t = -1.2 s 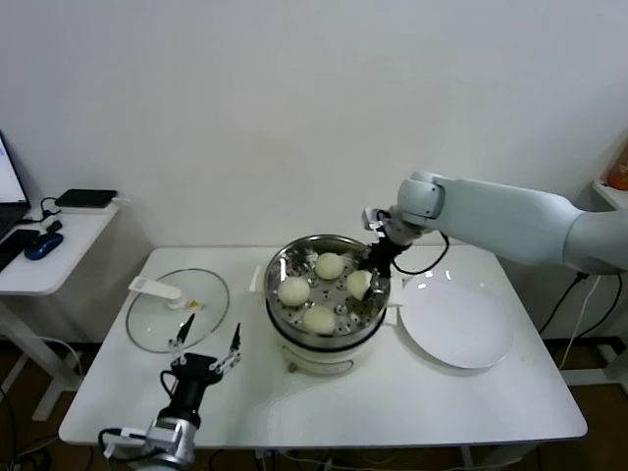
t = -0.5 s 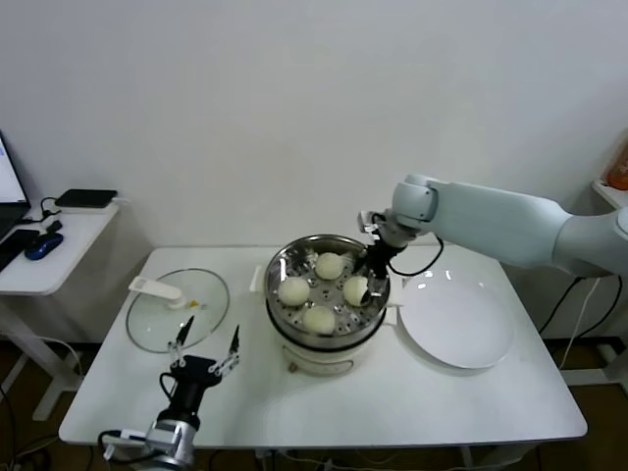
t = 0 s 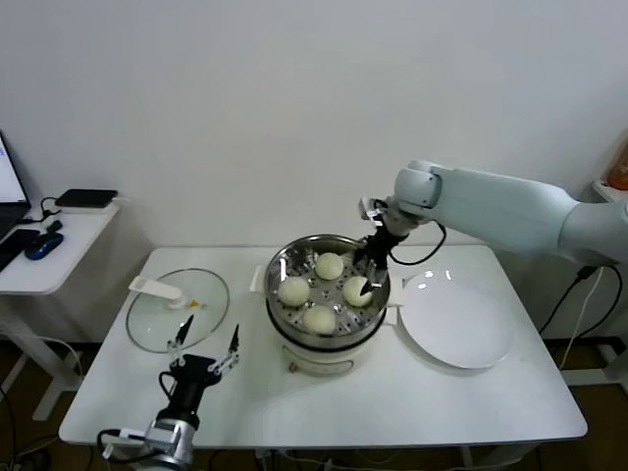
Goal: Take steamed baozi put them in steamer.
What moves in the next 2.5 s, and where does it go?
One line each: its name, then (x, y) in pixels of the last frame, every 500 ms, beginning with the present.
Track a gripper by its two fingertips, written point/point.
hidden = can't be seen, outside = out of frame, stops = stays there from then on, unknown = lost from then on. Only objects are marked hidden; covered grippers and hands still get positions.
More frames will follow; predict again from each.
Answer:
robot's right gripper: (356, 263)/(362, 294) (367, 241)/(372, 274) (388, 228)/(384, 263) (401, 205)/(379, 237) (441, 217)/(403, 236) (460, 276)/(420, 286)

